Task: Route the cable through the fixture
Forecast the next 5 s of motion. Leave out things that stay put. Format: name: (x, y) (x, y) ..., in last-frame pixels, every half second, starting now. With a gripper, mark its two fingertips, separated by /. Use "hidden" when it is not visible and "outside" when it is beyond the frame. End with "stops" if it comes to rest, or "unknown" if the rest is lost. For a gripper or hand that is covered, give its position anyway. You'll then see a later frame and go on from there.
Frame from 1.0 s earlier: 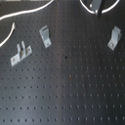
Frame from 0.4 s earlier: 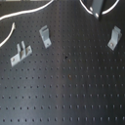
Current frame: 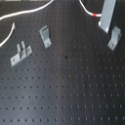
white cable with red mark: (97, 15) (98, 18) (99, 19) (99, 18) (102, 15) (102, 14) (102, 16) (101, 16) (100, 16) (100, 16) (103, 14)
robot gripper: outside (123, 15)/(123, 13) (123, 18)/(123, 16) (123, 21)/(123, 19) (114, 24)/(116, 22) (113, 25)/(115, 23) (111, 27)/(113, 24) (107, 27)/(109, 25) (104, 28)/(106, 25) (105, 28)/(107, 25) (109, 27)/(111, 24)

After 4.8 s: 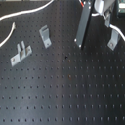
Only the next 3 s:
white cable with red mark: (102, 14) (103, 15) (101, 18) (99, 22) (96, 23) stops
robot gripper: (108, 27)/(110, 25) (109, 27)/(111, 24) (105, 28)/(107, 25) (101, 29)/(104, 26) (96, 28)/(98, 26) (96, 29)/(98, 26) (97, 29)/(99, 27)

